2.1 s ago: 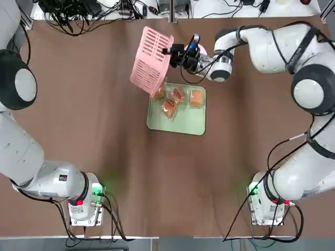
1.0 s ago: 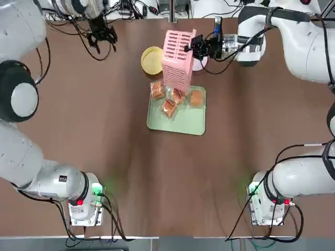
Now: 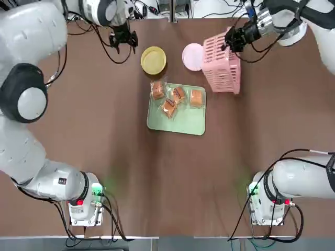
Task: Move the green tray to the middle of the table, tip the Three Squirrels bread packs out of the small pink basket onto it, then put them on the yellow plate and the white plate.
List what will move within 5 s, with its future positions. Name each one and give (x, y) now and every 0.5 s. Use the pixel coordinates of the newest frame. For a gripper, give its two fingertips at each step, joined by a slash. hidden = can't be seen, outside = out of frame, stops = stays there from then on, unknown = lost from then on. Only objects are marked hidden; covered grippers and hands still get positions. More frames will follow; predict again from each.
pink plastic basket: (222, 63) (250, 73) (267, 75) (270, 78) (274, 82) (275, 84) stops
left gripper: (118, 54)/(135, 53) (133, 61)/(149, 58) (155, 69)/(171, 66) (161, 72)/(176, 72) (167, 75)/(182, 77) (171, 80)/(186, 84) (173, 87)/(186, 92) (172, 93)/(185, 98) (172, 95)/(184, 101) (172, 95)/(182, 101) (171, 95)/(181, 101)
right gripper: (222, 48)/(224, 50) (245, 60)/(247, 61) (256, 65)/(258, 66) (255, 71)/(257, 72) (254, 77)/(256, 78) (253, 82)/(257, 82) (252, 77)/(264, 79) (263, 53)/(279, 56) outside outside outside

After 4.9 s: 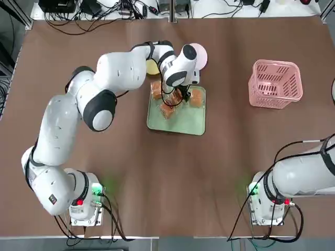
wrapped bread pack: (175, 97) (172, 96) (177, 102) (186, 109) (191, 113) (194, 115) stops
left gripper: (172, 96)/(182, 101) (169, 94)/(178, 100) (174, 99)/(184, 104) (182, 106)/(193, 108) (187, 109)/(198, 111) (189, 111)/(200, 111) (184, 109)/(198, 110) (178, 107)/(193, 108) (172, 104)/(188, 105) (169, 105)/(183, 106) (167, 108)/(179, 108)

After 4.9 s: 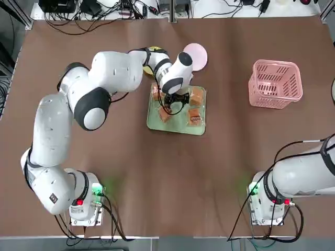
wrapped bread pack: (165, 113) (163, 113) (161, 114) stops
left gripper: (167, 108)/(179, 108) (165, 107)/(177, 107) (164, 107)/(175, 107) (162, 108)/(173, 109) (161, 109)/(172, 112) (159, 111)/(170, 114) (157, 96)/(170, 99) (150, 73)/(165, 76) (129, 36)/(145, 38) (120, 32)/(136, 34) (110, 29)/(126, 30)

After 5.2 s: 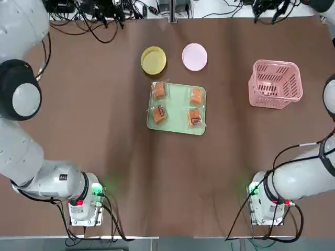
wrapped bread pack: (159, 90) (159, 90) (159, 90) (159, 91) (159, 91) (159, 92) (158, 89) (157, 85) (145, 62) (144, 56) (150, 58)
wrapped bread pack: (196, 96) (196, 96) (196, 96) (196, 97) (195, 98) (195, 100) (194, 100) (194, 98) (197, 74) (200, 56) (200, 44)
left gripper: (106, 28)/(122, 28) (124, 53)/(140, 52) (141, 77)/(156, 74) (148, 87)/(163, 84) (151, 90)/(164, 88) (153, 93)/(165, 90) (153, 91)/(163, 88) (151, 86)/(162, 84) (140, 62)/(150, 60) (139, 56)/(149, 54) (144, 58)/(155, 55)
right gripper: (255, 22)/(273, 24) (228, 43)/(244, 46) (203, 64)/(218, 69) (195, 79)/(209, 84) (191, 90)/(204, 95) (190, 96)/(200, 100) (190, 96)/(199, 100) (189, 95)/(199, 98) (193, 70)/(202, 74) (196, 51)/(206, 55) (197, 40)/(206, 44)

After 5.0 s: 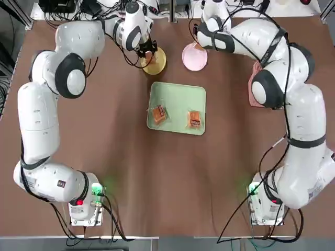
wrapped bread pack: (159, 115) (159, 115) (159, 115) (159, 115) (159, 115) (159, 115) (159, 115) (160, 115) (160, 116) (159, 108) (147, 78)
wrapped bread pack: (200, 44) (197, 51) (195, 55) stops
left gripper: (144, 58)/(155, 55) (144, 58)/(155, 55) (143, 57)/(156, 54) (141, 57)/(156, 54) (142, 70)/(157, 67) (149, 93)/(163, 90) (152, 111)/(166, 107) (154, 116)/(167, 112) (155, 117)/(166, 113) (153, 109)/(164, 105) (141, 78)/(151, 75)
right gripper: (197, 40)/(206, 44) (193, 47)/(202, 51) (190, 51)/(201, 55) (189, 50)/(202, 54) (190, 47)/(204, 51) (192, 63)/(207, 67) (186, 99)/(200, 103) (187, 109)/(200, 113) (187, 114)/(200, 118) (186, 117)/(200, 121) (186, 119)/(198, 123)

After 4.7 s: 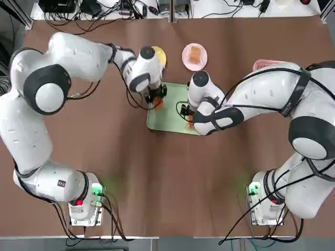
wrapped bread pack: (192, 122) (192, 122) (192, 122) (192, 121) (192, 121) (192, 120) (192, 120) (191, 120) (191, 118) (192, 107) (194, 78)
wrapped bread pack: (158, 102) (139, 61) (144, 58) (146, 54) (146, 50) (147, 48) (149, 50) stops
left gripper: (152, 103)/(162, 100) (133, 62)/(144, 59) (138, 57)/(149, 55) (140, 53)/(151, 50) (140, 50)/(151, 48) (141, 48)/(152, 45) (143, 49)/(154, 46) (144, 50)/(155, 48) stops
right gripper: (186, 119)/(199, 123) (186, 120)/(198, 123) (187, 120)/(197, 123) (187, 120)/(197, 123) (187, 119)/(197, 122) (186, 118)/(197, 122) (187, 118)/(197, 121) (187, 117)/(196, 121) (187, 115)/(197, 119) (188, 104)/(198, 107) (191, 74)/(201, 78)

